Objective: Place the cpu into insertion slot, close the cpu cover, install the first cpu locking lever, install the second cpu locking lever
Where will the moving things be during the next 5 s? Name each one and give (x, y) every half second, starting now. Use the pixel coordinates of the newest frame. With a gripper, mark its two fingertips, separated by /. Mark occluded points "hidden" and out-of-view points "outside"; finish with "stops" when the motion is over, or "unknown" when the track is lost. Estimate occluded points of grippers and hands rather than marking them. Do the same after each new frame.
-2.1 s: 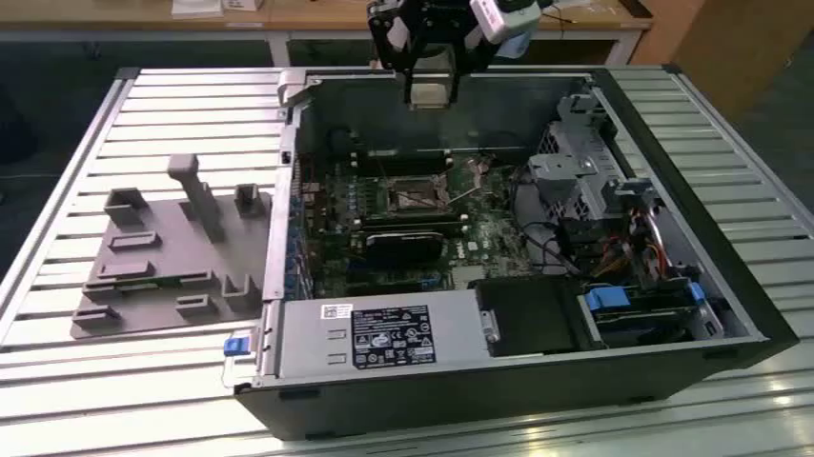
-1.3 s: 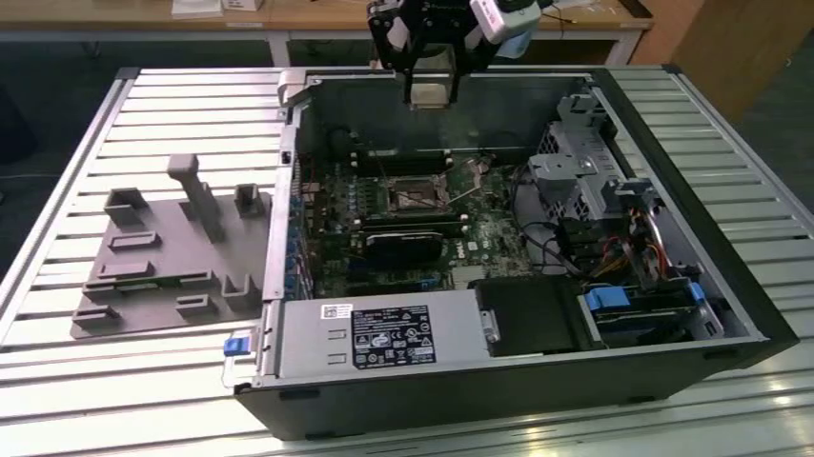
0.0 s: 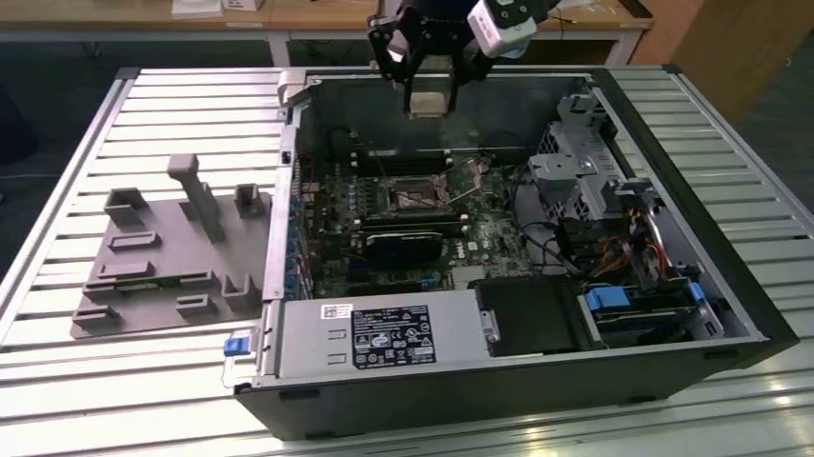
silver square CPU: (427, 104) (427, 110) (426, 117) (425, 122) (424, 129) (424, 136) (424, 141) (423, 148) (422, 154) (422, 158) (422, 161)
gripper: (445, 117)/(409, 117) (444, 123)/(408, 123) (443, 128)/(408, 129) (442, 134)/(408, 134) (441, 140)/(407, 140) (441, 145)/(407, 145) (440, 150)/(406, 150) (439, 155)/(406, 156) (438, 160)/(406, 161) (437, 165)/(405, 165) (437, 169)/(405, 169)

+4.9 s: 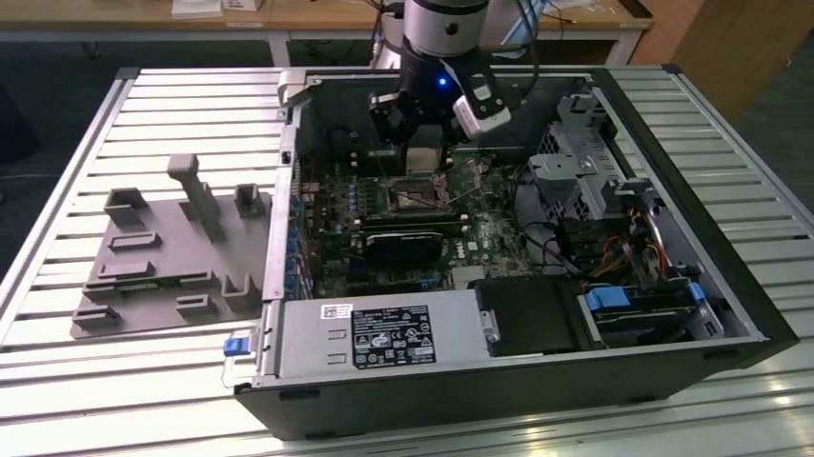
gripper: (437, 168)/(405, 168) (436, 172)/(405, 172) (437, 174)/(405, 173) (438, 176)/(406, 173) (439, 177)/(408, 172) (440, 179)/(409, 172) (440, 180)/(410, 171) (441, 182)/(412, 171) stops

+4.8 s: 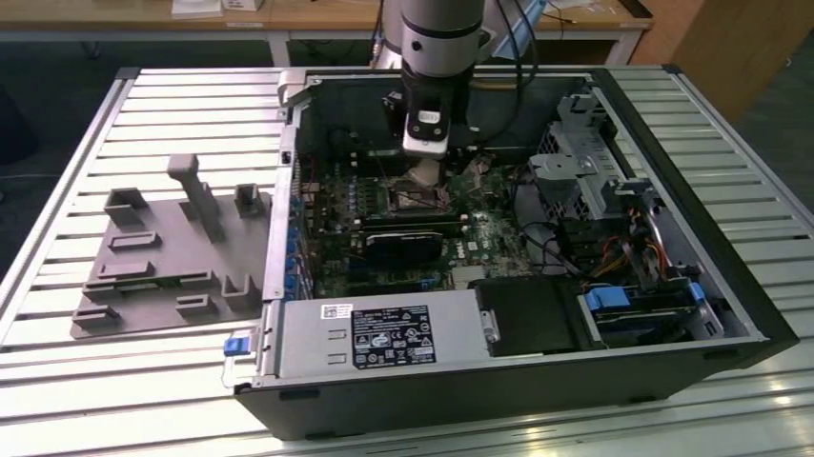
gripper: (441, 187)/(416, 172) (441, 189)/(418, 173) (441, 191)/(419, 173) (440, 193)/(421, 174) (440, 195)/(423, 175) (439, 197)/(425, 176) (439, 199)/(426, 177) (437, 202)/(429, 178) (435, 203)/(430, 180) stops

